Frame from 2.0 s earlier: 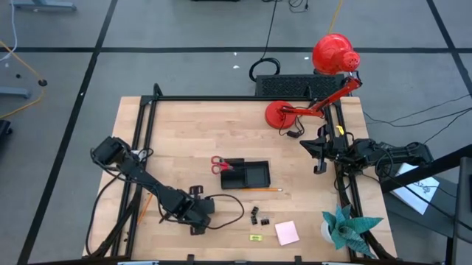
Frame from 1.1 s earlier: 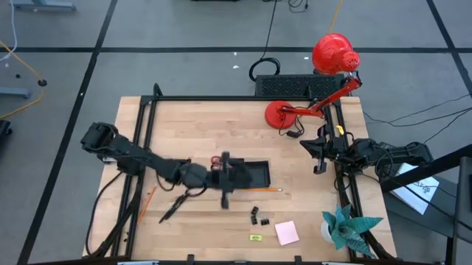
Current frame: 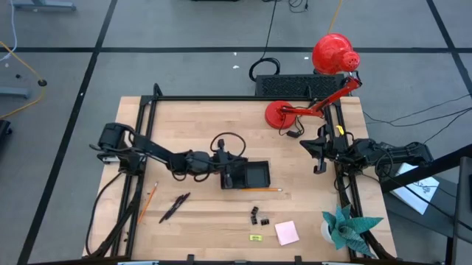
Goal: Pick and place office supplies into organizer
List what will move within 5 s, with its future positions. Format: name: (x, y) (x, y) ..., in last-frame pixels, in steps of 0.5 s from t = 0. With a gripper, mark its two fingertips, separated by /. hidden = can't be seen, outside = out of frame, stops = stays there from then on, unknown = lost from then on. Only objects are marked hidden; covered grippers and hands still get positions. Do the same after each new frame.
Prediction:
robot's left gripper: (246, 159)/(247, 162) (244, 165)/(244, 167) (244, 167)/(244, 169) (245, 164)/(245, 172) (242, 177)/(240, 186) (199, 192)/(201, 201) (187, 193)/(191, 199) (182, 194)/(186, 201) (180, 196)/(184, 202) (185, 200)/(186, 202) (205, 212)/(205, 213)

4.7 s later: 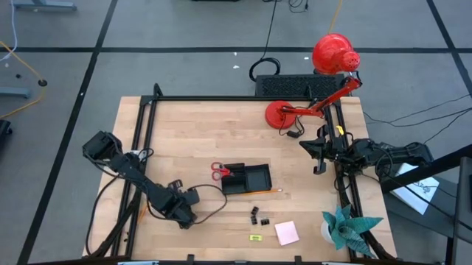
red-handled scissors: (222, 172) (222, 172) (222, 172) hidden hidden (222, 178) (222, 178) (222, 178) (222, 179) (222, 180) (219, 183)
robot's left gripper: (190, 203)/(191, 205) (209, 212)/(209, 214) (242, 202)/(242, 204) (253, 163)/(253, 165) (249, 166)/(250, 167) (247, 168)/(248, 169) (246, 169)/(246, 170) (245, 168)/(246, 169) (245, 169)/(245, 170) (244, 168)/(245, 174) (246, 168)/(246, 176)

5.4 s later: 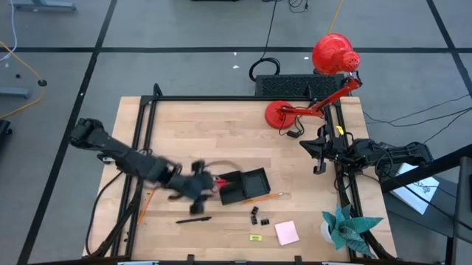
black pen: (194, 219) hidden (194, 219) (194, 219) hidden hidden hidden hidden hidden (225, 216) hidden
robot's left gripper: (215, 187)/(215, 196) (222, 213)/(222, 219) (227, 206)/(228, 209) (226, 198)/(227, 199) (211, 216)/(211, 218) (207, 215)/(206, 226) (205, 211)/(205, 224) (204, 218)/(204, 222) (218, 223)/(217, 227) (249, 196)/(249, 198) (251, 169)/(251, 171)

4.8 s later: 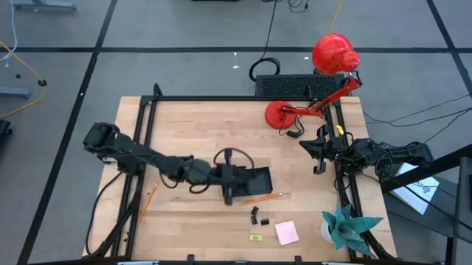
robot's left gripper: (254, 176)/(254, 177) (246, 165)/(246, 166) (246, 165)/(246, 166) (246, 167)/(246, 168) (246, 168)/(246, 170) (248, 168)/(248, 174) (249, 171)/(249, 179) (234, 211)/(234, 212) (234, 201)/(234, 202) (220, 207)/(220, 208) (174, 197)/(175, 198)

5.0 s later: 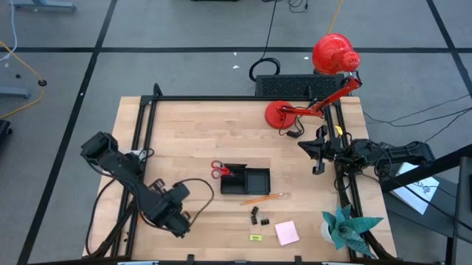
orange pencil: (147, 203) (147, 203) (147, 203) (147, 203) (147, 203) (148, 203) (152, 207) (159, 216) (167, 225) hidden hidden
robot's left gripper: (174, 197)/(175, 198) (154, 193)/(160, 199) (153, 190)/(159, 195) (151, 189)/(158, 193) (150, 191)/(157, 195) (154, 192)/(160, 196) (165, 198)/(170, 203) (183, 202)/(187, 208) (179, 208)/(182, 215) (181, 219)/(183, 227) (175, 220)/(177, 228)

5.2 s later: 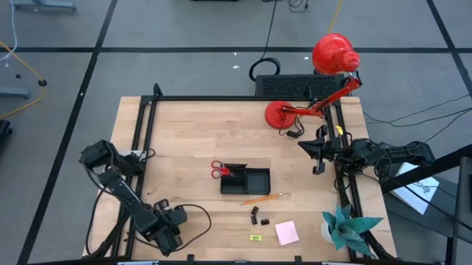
robot's left gripper: (175, 220)/(178, 227) (179, 217)/(182, 225) (179, 217)/(182, 224) (181, 216)/(182, 221) (180, 217)/(182, 222) (182, 216)/(183, 221) (182, 216)/(183, 220) (182, 218)/(183, 220) (183, 218)/(184, 219) (190, 212)/(190, 214) (206, 206)/(206, 207)

